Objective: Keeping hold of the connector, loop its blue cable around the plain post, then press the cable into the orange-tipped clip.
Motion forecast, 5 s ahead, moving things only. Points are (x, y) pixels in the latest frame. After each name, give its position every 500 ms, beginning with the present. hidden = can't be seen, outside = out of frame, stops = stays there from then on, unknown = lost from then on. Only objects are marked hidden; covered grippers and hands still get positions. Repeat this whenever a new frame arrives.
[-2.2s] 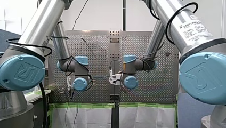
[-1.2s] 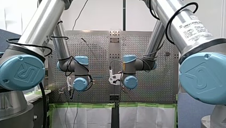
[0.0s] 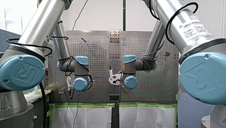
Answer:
blue cable with connector: (78, 103) (76, 104) (76, 105) (76, 105) (75, 103) (75, 98) (74, 92) (72, 85) (70, 76) (69, 70) (67, 69)
robot's left gripper: (89, 78) (87, 82) (87, 83) (87, 83) (86, 83) (86, 74) (86, 62) (83, 49) (81, 33) (78, 21) (76, 27)
robot's right gripper: (121, 75) (121, 82) (121, 83) (121, 83) (123, 82) (121, 72) (121, 56) (122, 43) (119, 41) (118, 35) (117, 33)

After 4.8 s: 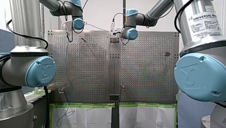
blue cable with connector: (68, 69) (65, 69) (62, 69) (66, 73) (68, 76) (68, 78) (71, 79) (78, 77) (77, 73) (78, 69) (82, 68)
robot's left gripper: (77, 24) (74, 26) (76, 28) (76, 37) (75, 40) (77, 45) (77, 45) stops
robot's right gripper: (117, 33) (116, 36) (116, 38) (117, 39) (117, 40) (117, 43) (116, 52) (116, 62) (116, 74) (116, 86) (119, 95)

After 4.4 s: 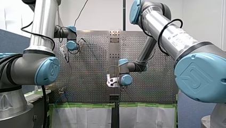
blue cable with connector: (77, 69) (81, 68) (85, 67) (88, 69) (90, 72) (90, 71) (90, 70) (90, 68) stops
robot's right gripper: (116, 83) (118, 93) (124, 103) (131, 116) (136, 123) (135, 116) (135, 108) (136, 100) (136, 100) (138, 95) (140, 95)

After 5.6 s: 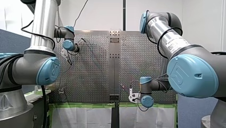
robot's left gripper: (77, 50) (73, 50) (75, 49) (74, 50) (73, 48) (72, 42) (75, 31) (83, 29) (89, 33) (95, 40) (94, 42)

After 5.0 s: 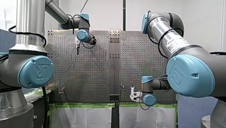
robot's left gripper: (94, 42) (90, 41) (92, 45) (91, 44) (93, 42) (92, 42) (93, 43) (91, 43) (91, 44) (92, 46) (91, 49)

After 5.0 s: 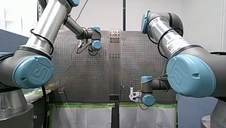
robot's left gripper: (91, 49) (93, 52) (93, 56) (94, 59) (95, 62) (97, 67) (99, 69) (101, 74) (103, 78) (104, 85) (106, 88)

